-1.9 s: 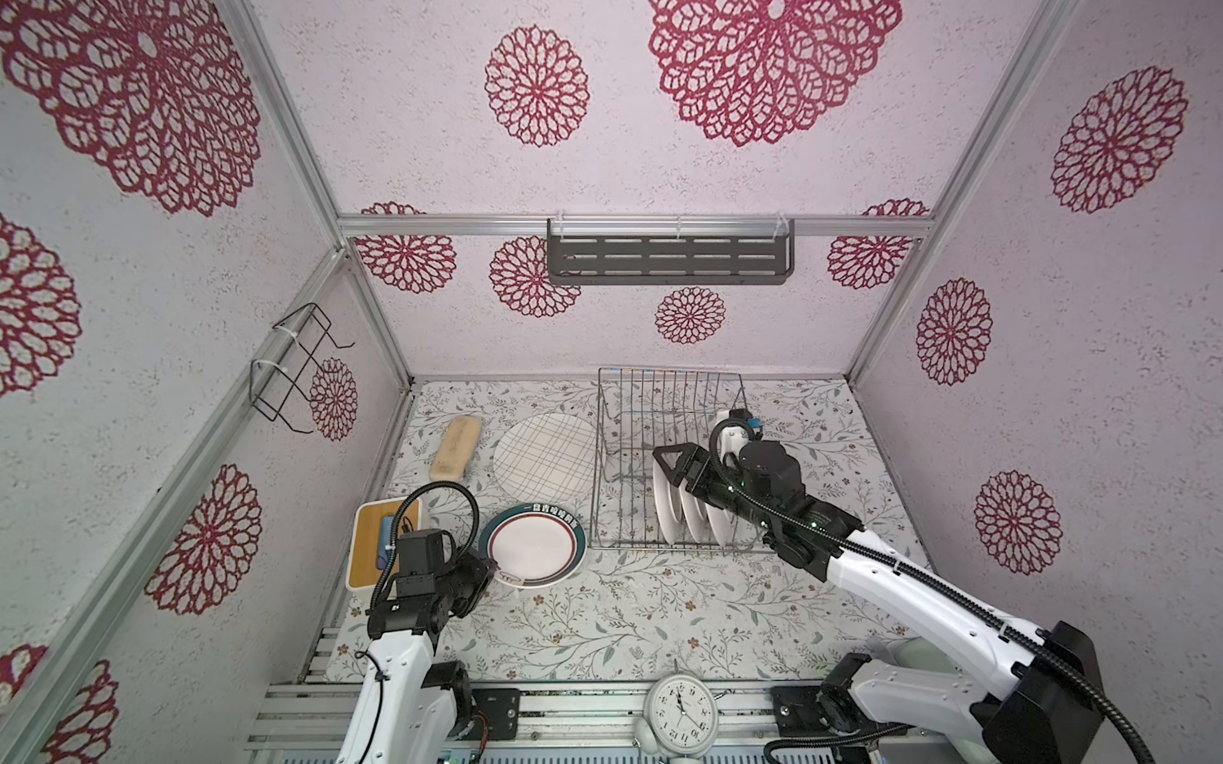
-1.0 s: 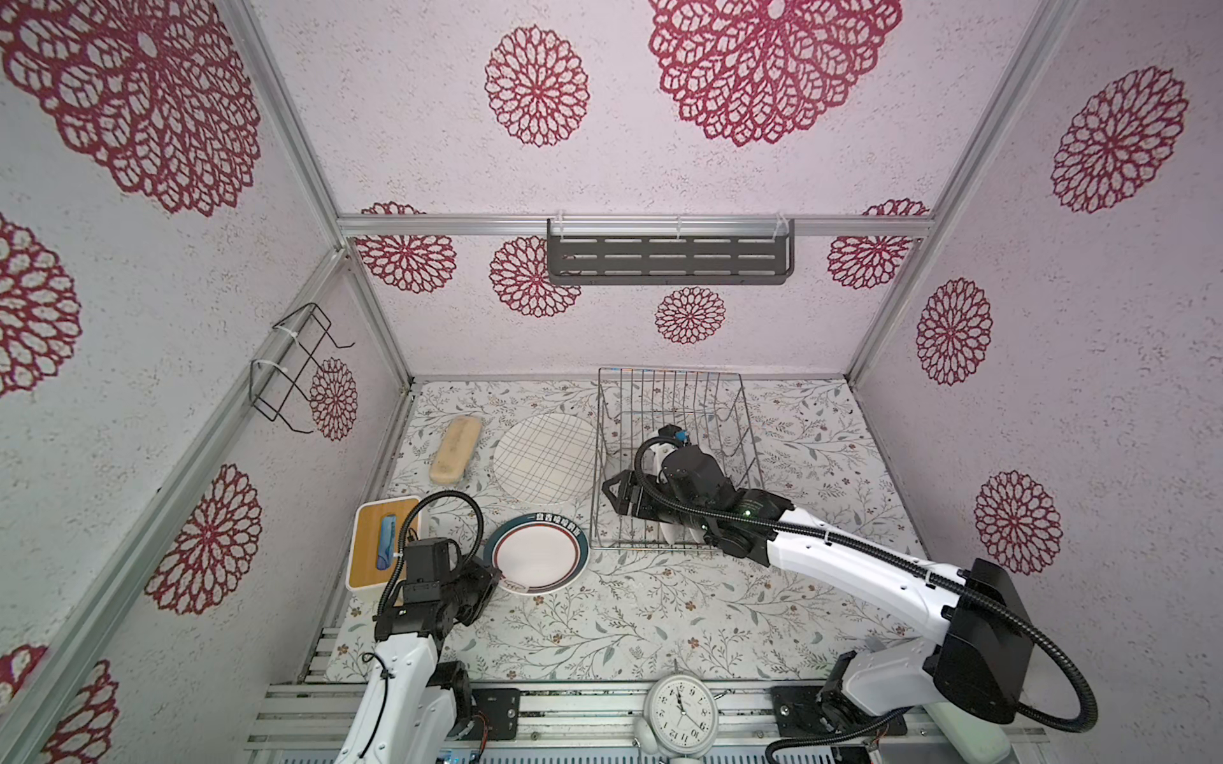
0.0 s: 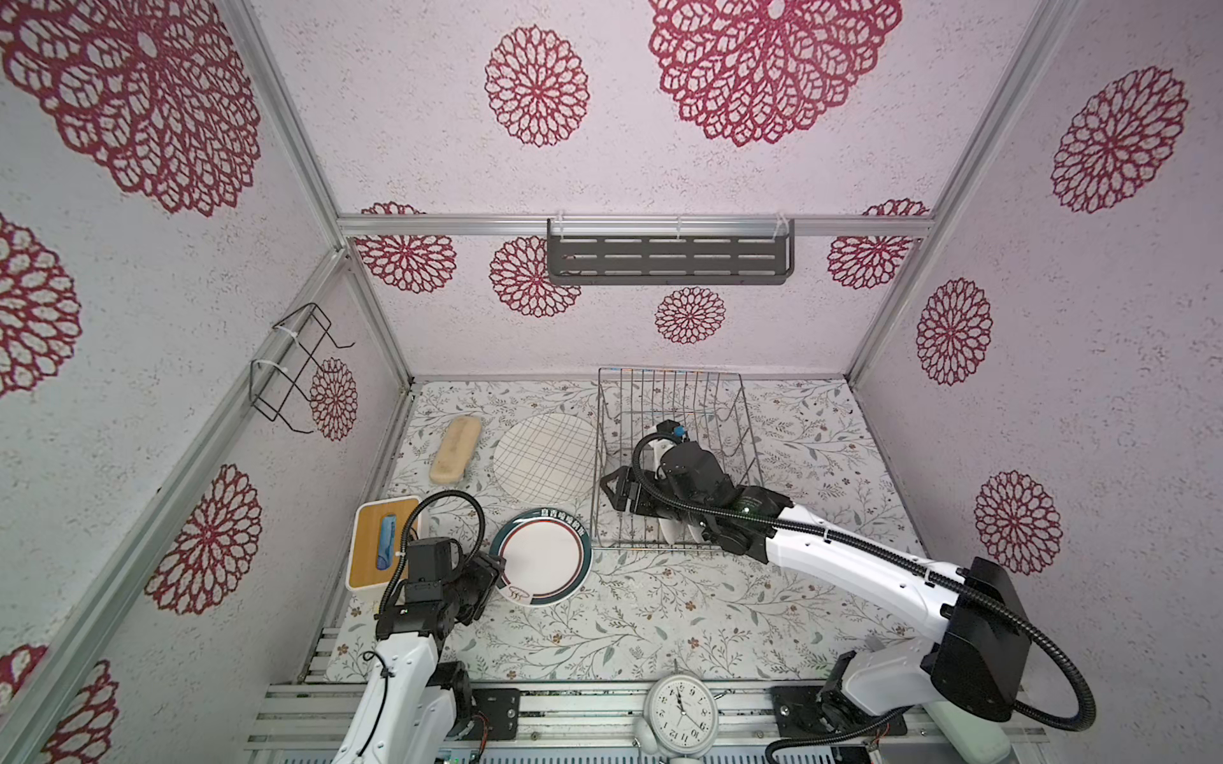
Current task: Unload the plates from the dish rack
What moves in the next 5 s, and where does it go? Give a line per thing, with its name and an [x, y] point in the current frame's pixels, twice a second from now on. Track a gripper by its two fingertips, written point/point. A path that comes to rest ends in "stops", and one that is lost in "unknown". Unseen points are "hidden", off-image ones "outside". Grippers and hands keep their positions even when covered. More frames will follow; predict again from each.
robot's left gripper: [491, 587]/[504, 560] [480, 588]/[499, 553] [467, 543]/[489, 511] [474, 539]/[496, 508] stops
robot's right gripper: [601, 483]/[637, 489] [606, 483]/[643, 489] [648, 457]/[694, 462] [682, 479]/[726, 478] [693, 488]/[728, 486] [699, 491]/[727, 488] [703, 495]/[727, 492] [707, 497]/[726, 495] [709, 496]/[724, 495] [714, 495]/[725, 494] [721, 493]/[729, 492]

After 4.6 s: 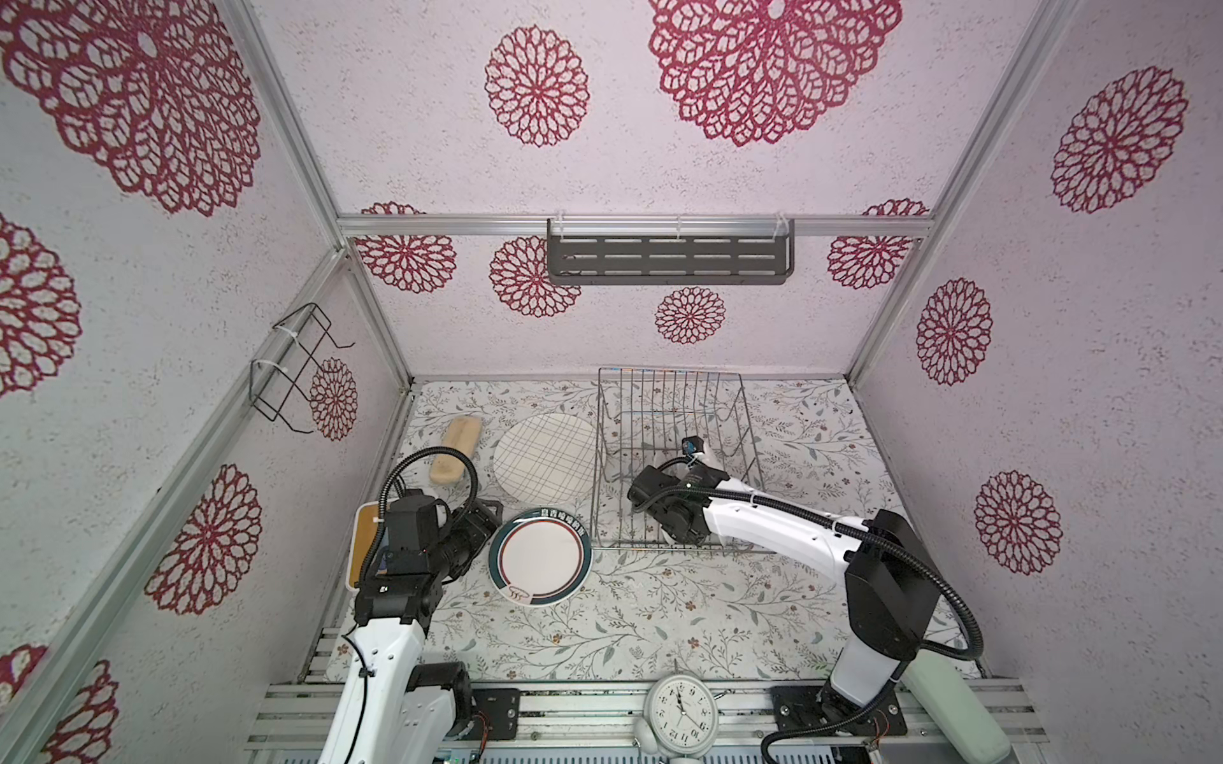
white plate with green and red rim: [719, 497] [717, 493] [715, 490] [711, 474] [709, 460] [710, 447] [716, 438] [679, 446] [655, 453] [656, 446] [657, 439]
robot's left gripper: [479, 536]/[501, 505] [479, 536]/[501, 505] [479, 536]/[501, 505] [478, 535]/[501, 504] [478, 534]/[501, 503] [479, 522]/[501, 492] [491, 509]/[513, 480] [532, 485]/[554, 462] [564, 475]/[586, 456] [591, 472]/[609, 458] [612, 463]/[619, 458]
robot's right gripper: [715, 495]/[726, 494] [722, 492]/[729, 491] [726, 486]/[731, 485] [723, 479]/[728, 479] [721, 461]/[726, 461] [726, 442]/[732, 441] [749, 451]/[755, 452] [703, 465]/[708, 466] [683, 468]/[686, 470] stops

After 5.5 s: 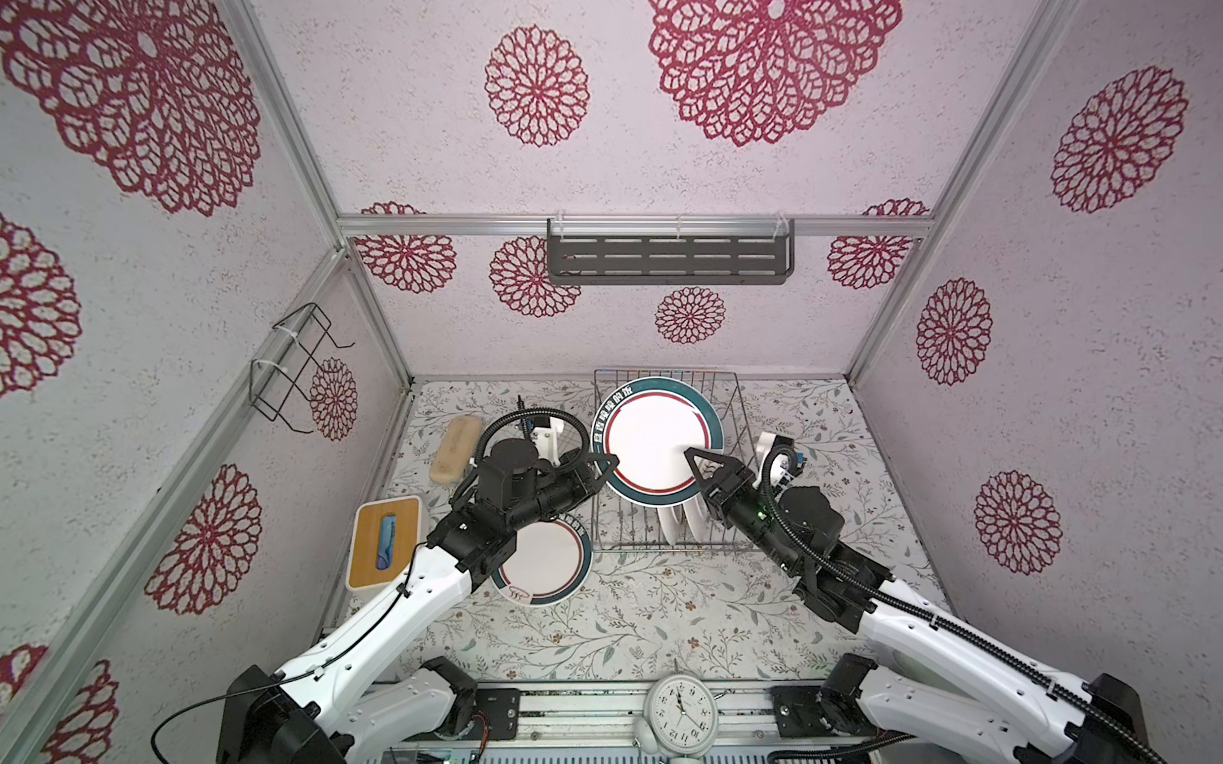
white plate with green and red rim: [657, 441] [607, 451] [557, 461] [535, 495] [533, 522] [535, 535] [538, 542] [539, 545] stops
robot's left gripper: [613, 460]/[615, 458] [585, 458]/[587, 456] [517, 474]/[519, 472] [500, 524]/[502, 521] [499, 547]/[501, 544] [507, 557]/[510, 554] [508, 561]/[510, 558] [508, 567]/[511, 564] [507, 567]/[512, 559] [502, 576]/[516, 555] [499, 583]/[520, 554]
robot's right gripper: [687, 451]/[693, 465] [703, 445]/[709, 466] [703, 456]/[715, 476] [687, 467]/[708, 485] [645, 486]/[675, 499] [621, 504]/[657, 511] stops

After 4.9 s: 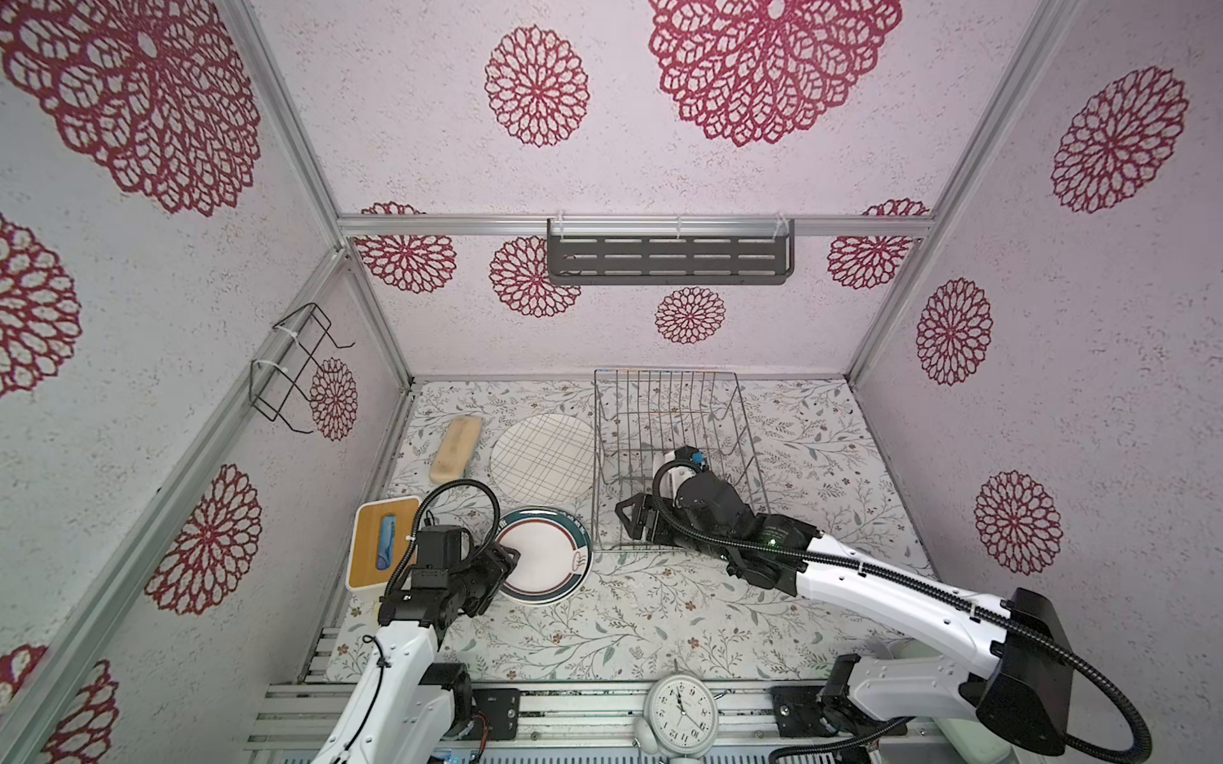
robot's left gripper: [500, 582]/[518, 554] [492, 587]/[522, 550] [489, 585]/[521, 548] [486, 556]/[519, 521] [489, 551]/[522, 517] stops
robot's right gripper: [616, 509]/[654, 516] [616, 510]/[654, 515] [616, 510]/[654, 515] [639, 484]/[685, 490] [651, 486]/[694, 483] [668, 487]/[700, 483] [678, 490]/[706, 486] [683, 493]/[707, 490] [688, 498]/[705, 496] stops

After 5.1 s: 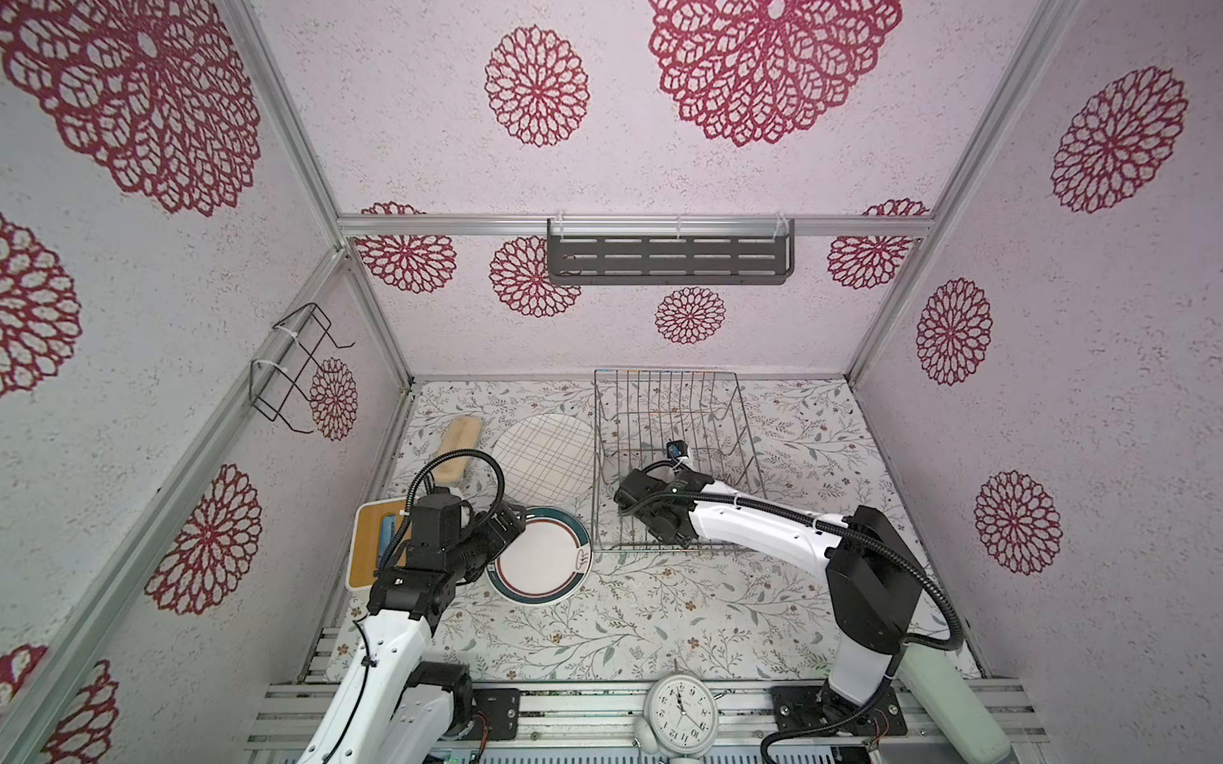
white plate with lettered green rim: hidden hidden hidden hidden [703, 461] [712, 442] [699, 449] [661, 458] [638, 457] [627, 459] [624, 461]
robot's left gripper: [494, 544]/[526, 511] [494, 544]/[526, 511] [495, 544]/[526, 511] [495, 543]/[526, 510] [494, 535]/[526, 502] [509, 526]/[538, 494] [543, 498]/[572, 471] [570, 486]/[594, 465] [580, 477]/[593, 465] stops
robot's right gripper: [697, 499]/[705, 498] [703, 499]/[708, 498] [704, 494]/[710, 494] [705, 480]/[711, 480] [712, 464]/[717, 464] [736, 460]/[742, 460] [715, 466]/[719, 467] [678, 476]/[681, 477] [650, 476]/[652, 478] [645, 477]/[646, 479] [646, 466]/[653, 481]

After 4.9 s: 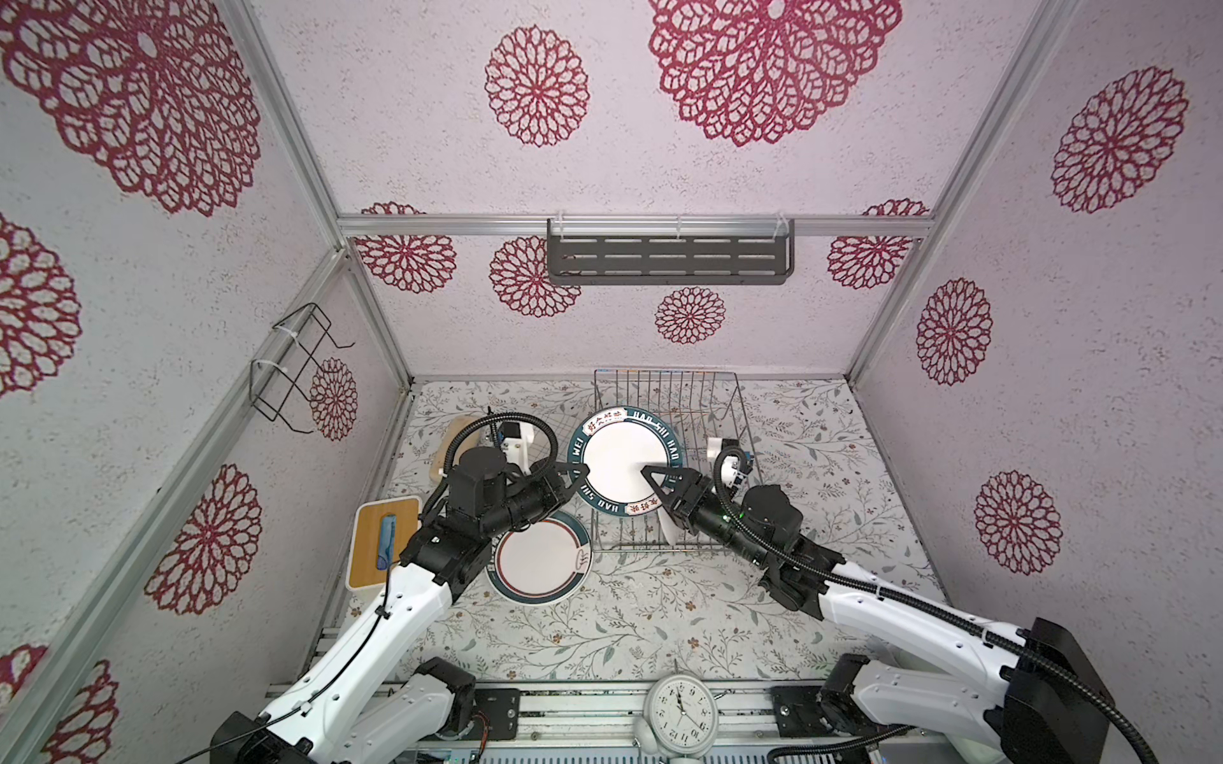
white plate with lettered green rim: [627, 460] [611, 462] [564, 472] [541, 499] [539, 527] [539, 541] [539, 546] [539, 552] stops
robot's left gripper: [586, 470]/[587, 468] [570, 472]/[572, 470] [529, 491]/[531, 488] [509, 517]/[510, 514] [509, 543]/[511, 540] [510, 560]/[512, 557] [510, 563]/[512, 560] [509, 569]/[512, 565] [506, 573]/[515, 561] [497, 578]/[516, 555] [493, 579]/[521, 550]
robot's right gripper: [644, 469]/[650, 481] [662, 466]/[671, 482] [671, 470]/[682, 487] [672, 469]/[684, 487] [672, 471]/[685, 488] stops

